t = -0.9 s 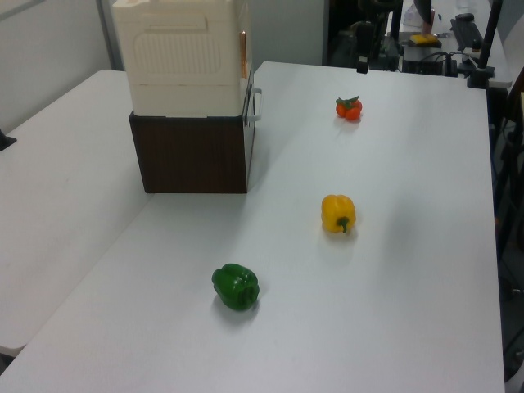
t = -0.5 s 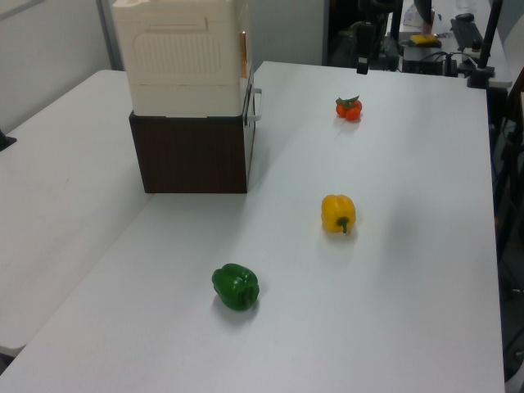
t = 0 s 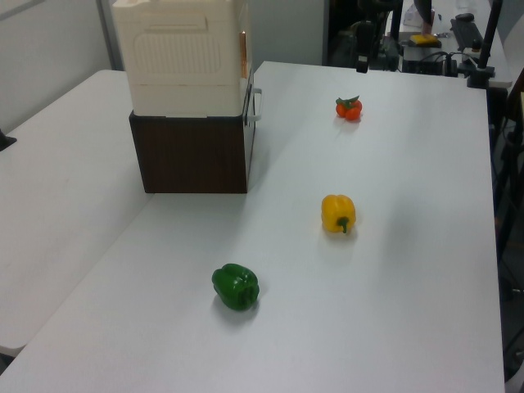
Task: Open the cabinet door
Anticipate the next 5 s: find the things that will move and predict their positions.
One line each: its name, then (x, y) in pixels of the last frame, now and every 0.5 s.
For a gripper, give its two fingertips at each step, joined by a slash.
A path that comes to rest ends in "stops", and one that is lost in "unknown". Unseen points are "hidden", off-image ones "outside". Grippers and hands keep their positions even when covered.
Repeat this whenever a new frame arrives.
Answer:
cream cabinet door with copper handle: (244, 38) (244, 38) (244, 38) (244, 38) (244, 38) (244, 38) (244, 38) (244, 38) (245, 38) (251, 38) (259, 37)
gripper: (372, 58)/(363, 72) (339, 44)/(330, 57) (302, 29)/(291, 39) (272, 35)/(266, 42) (260, 43)/(253, 52) (251, 45)/(244, 53) (247, 48)/(243, 53) (245, 50)/(244, 53) (247, 50)/(246, 53) (260, 50)/(259, 53) (285, 52)/(284, 56)

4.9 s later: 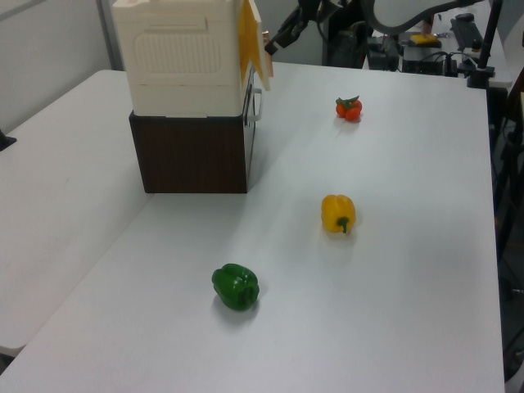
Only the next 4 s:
cream cabinet door with copper handle: (256, 37) (266, 36) (272, 35) (275, 34) (277, 32) (287, 29) (295, 24) (298, 21) (299, 19)
gripper: (272, 49)/(271, 52) (327, 50)/(322, 61) (335, 41)/(322, 53) (319, 44)/(298, 50) (316, 48)/(295, 54) (341, 40)/(320, 48) (367, 30)/(347, 39) (385, 33)/(366, 43) (385, 50)/(371, 59)

